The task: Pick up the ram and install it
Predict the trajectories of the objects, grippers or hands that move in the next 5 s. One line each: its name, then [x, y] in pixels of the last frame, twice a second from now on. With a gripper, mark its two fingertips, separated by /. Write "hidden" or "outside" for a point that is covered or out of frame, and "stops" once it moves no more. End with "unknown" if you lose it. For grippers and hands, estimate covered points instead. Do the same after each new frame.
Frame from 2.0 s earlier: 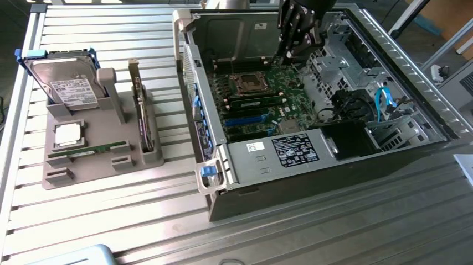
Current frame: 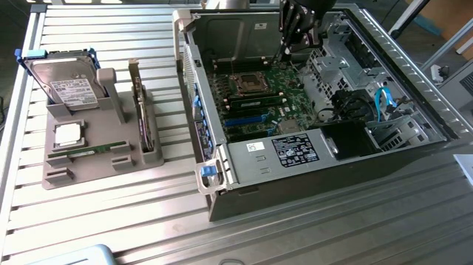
gripper: [284, 57]/[284, 57] [284, 57]/[284, 57] [284, 57]/[284, 58] [283, 61]/[283, 61] [281, 64]/[281, 64] [280, 68]/[280, 68] [279, 71]/[279, 71] [277, 74]/[277, 74] [276, 77]/[276, 77] [275, 80]/[275, 80] [274, 84]/[274, 84]

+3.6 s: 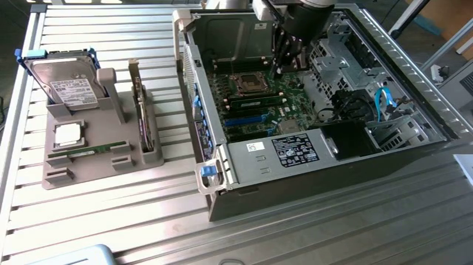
gripper: [277, 75]/[277, 75] [276, 78]/[276, 78] [274, 81]/[274, 81] [273, 84]/[273, 84] [272, 88]/[272, 88] [271, 90]/[271, 90] [270, 91]/[270, 91] [271, 91]/[271, 91] [273, 91]/[273, 91] [276, 91]/[276, 91] [279, 90]/[279, 90]

